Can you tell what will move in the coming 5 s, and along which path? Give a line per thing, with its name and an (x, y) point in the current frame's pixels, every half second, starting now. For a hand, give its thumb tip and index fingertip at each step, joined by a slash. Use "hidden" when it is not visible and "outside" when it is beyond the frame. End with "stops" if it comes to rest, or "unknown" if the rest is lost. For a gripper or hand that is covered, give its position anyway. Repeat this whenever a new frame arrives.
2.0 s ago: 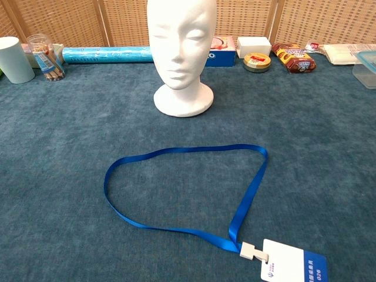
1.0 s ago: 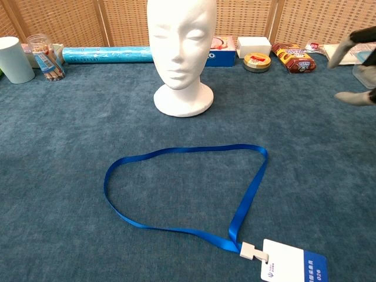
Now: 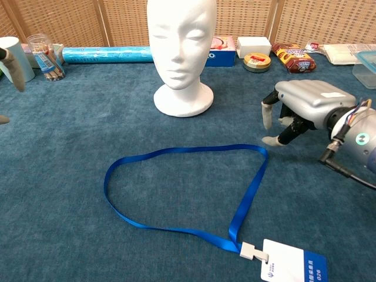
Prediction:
left robot hand: (8, 120)/(22, 89) (29, 125)/(43, 96) (31, 133)/(45, 104) (29, 139)/(43, 109) (28, 141)/(42, 113) (27, 144)/(40, 114) (24, 142)/(37, 112) (59, 139)/(65, 114) (106, 144)/(106, 126) (132, 155)/(128, 141) (133, 160)/(130, 146)
right robot hand: (263, 140)/(268, 128) (264, 148)/(269, 136) (262, 151)/(266, 140) (257, 153)/(262, 143) (252, 150)/(258, 141) (255, 148)/(259, 143) (255, 146)/(259, 143) (252, 146)/(256, 143) (251, 146)/(254, 143) (254, 148)/(257, 144) (257, 149)/(259, 145)

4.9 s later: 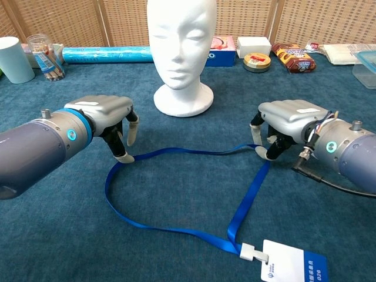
blue lanyard with ID badge: (219, 213) (220, 214) (220, 215) (220, 216) (220, 216) (220, 215) (220, 212) (216, 198) (206, 170) (190, 131) (170, 79)
left robot hand: (133, 160)/(130, 145) (134, 161)/(132, 151) (133, 163)/(130, 156) (135, 161)/(129, 156) (132, 160)/(127, 156) (131, 158)/(125, 154) (129, 144)/(123, 140) (124, 110)/(118, 106) (112, 55)/(105, 51) (103, 16)/(95, 11) outside
right robot hand: (257, 149)/(258, 145) (259, 150)/(260, 146) (260, 152)/(262, 148) (261, 153)/(262, 149) (261, 153)/(262, 149) (259, 152)/(260, 148) (250, 142)/(250, 138) (233, 124)/(233, 119) (218, 90)/(217, 85) (208, 38)/(206, 33) (200, 0)/(199, 0)

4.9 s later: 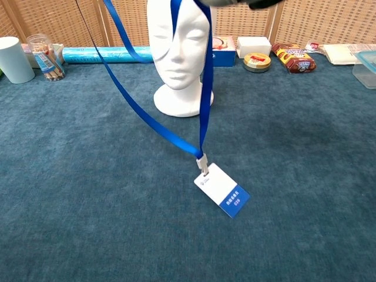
blue lanyard with ID badge: (172, 84) (164, 58) (156, 39) (150, 23) (160, 20) (175, 17) (183, 18) (183, 20) (182, 24) (185, 41) (198, 97)

